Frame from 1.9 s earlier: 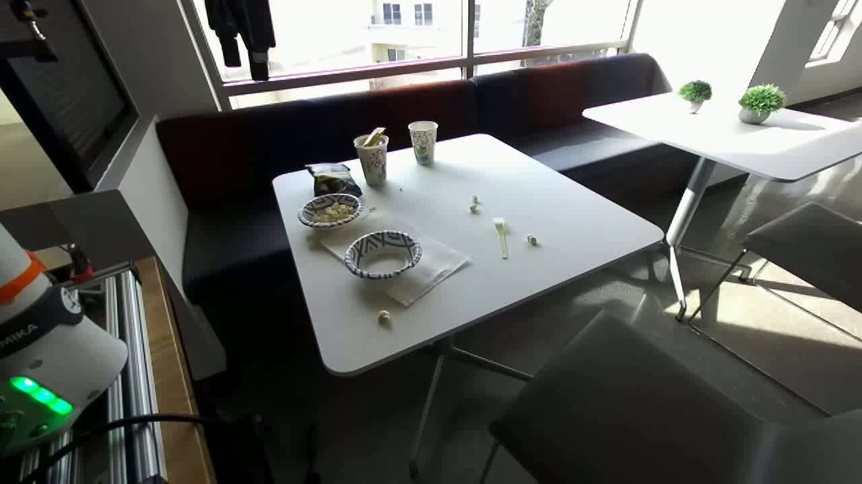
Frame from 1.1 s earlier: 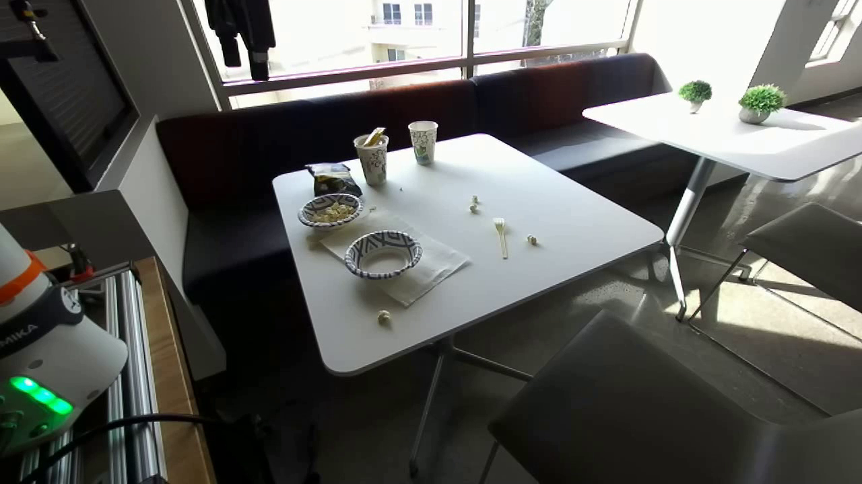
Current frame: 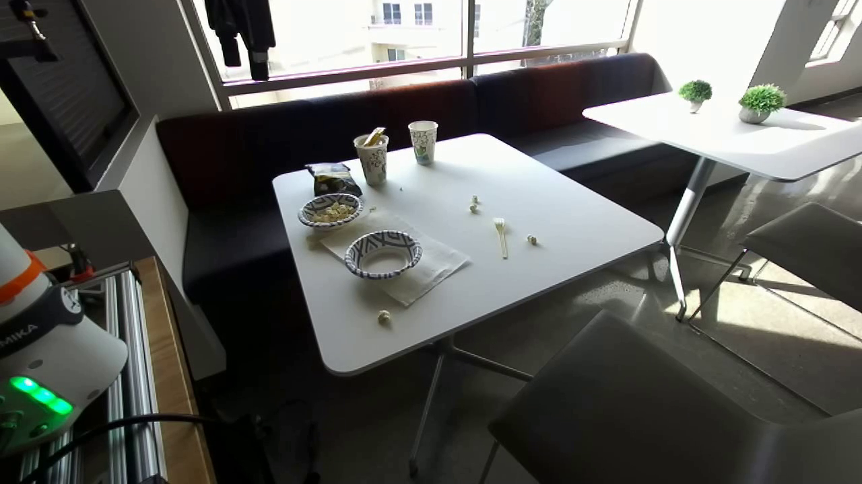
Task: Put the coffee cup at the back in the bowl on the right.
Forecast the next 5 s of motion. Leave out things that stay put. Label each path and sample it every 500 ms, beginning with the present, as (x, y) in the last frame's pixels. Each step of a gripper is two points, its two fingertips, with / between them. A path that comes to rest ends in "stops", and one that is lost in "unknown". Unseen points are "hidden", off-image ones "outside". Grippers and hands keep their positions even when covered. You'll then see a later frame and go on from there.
gripper: (262, 81)/(236, 69) (299, 69)/(272, 56) (339, 73)/(317, 54) (385, 77)/(372, 56) (406, 102)/(391, 86) (408, 97)/(394, 81) (411, 92)/(396, 76) (421, 110)/(407, 92) (425, 132)/(412, 113) (426, 142)/(415, 123) (423, 142)/(418, 132)

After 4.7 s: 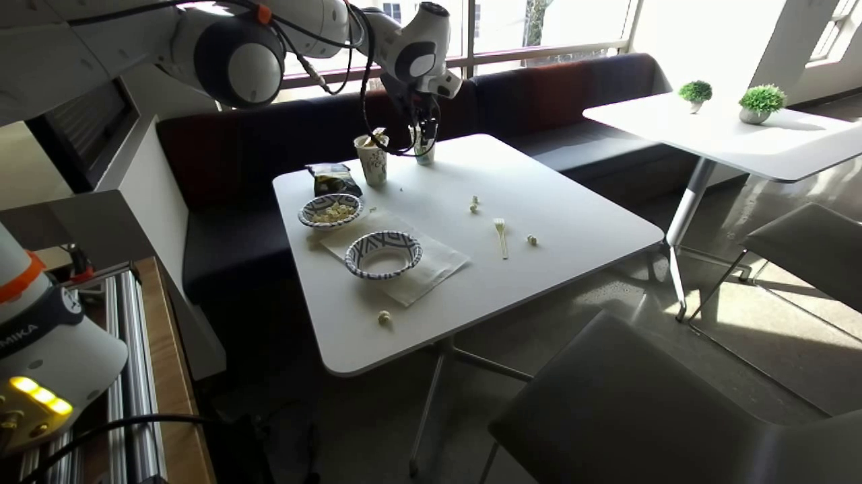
patterned paper coffee cup: (423, 142) (421, 142) (419, 142) (421, 129) (435, 114) (450, 118) (451, 120) (447, 118) (446, 115) (444, 125) (434, 149)
gripper: (425, 145)/(415, 128) (423, 139)/(420, 133) (423, 137)/(423, 136) (423, 126)/(423, 125) (436, 96)/(436, 96) (450, 104)/(450, 103) (451, 104)/(451, 103) (450, 102)/(450, 102) (442, 96)/(442, 95) (440, 106)/(441, 105) (420, 135)/(421, 135)

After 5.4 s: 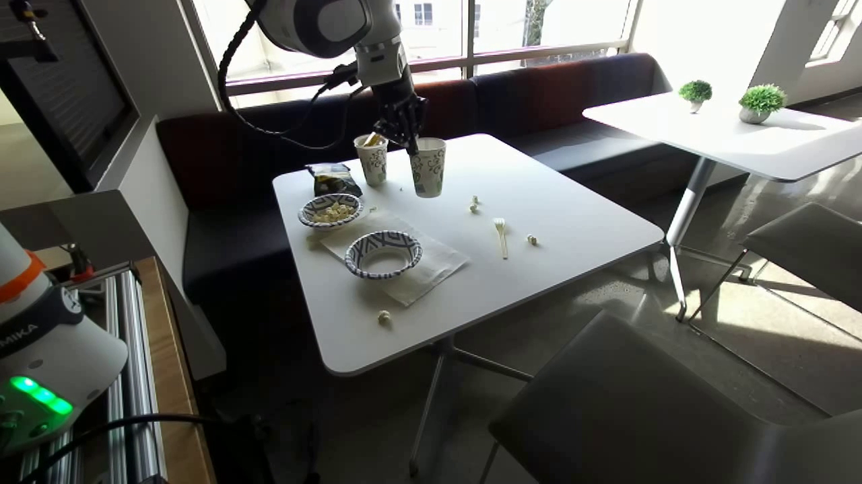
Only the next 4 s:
patterned paper coffee cup: (427, 167) (413, 187) (412, 184) (400, 198) (393, 212) (391, 223) (390, 235) (385, 240) (378, 242)
gripper: (413, 154)/(414, 153) (395, 175)/(396, 174) (395, 173)/(396, 172) (385, 186)/(387, 185) (369, 197)/(371, 196) (371, 211)/(373, 210) (369, 222)/(377, 217) (362, 205)/(390, 182) (337, 189)/(362, 158)

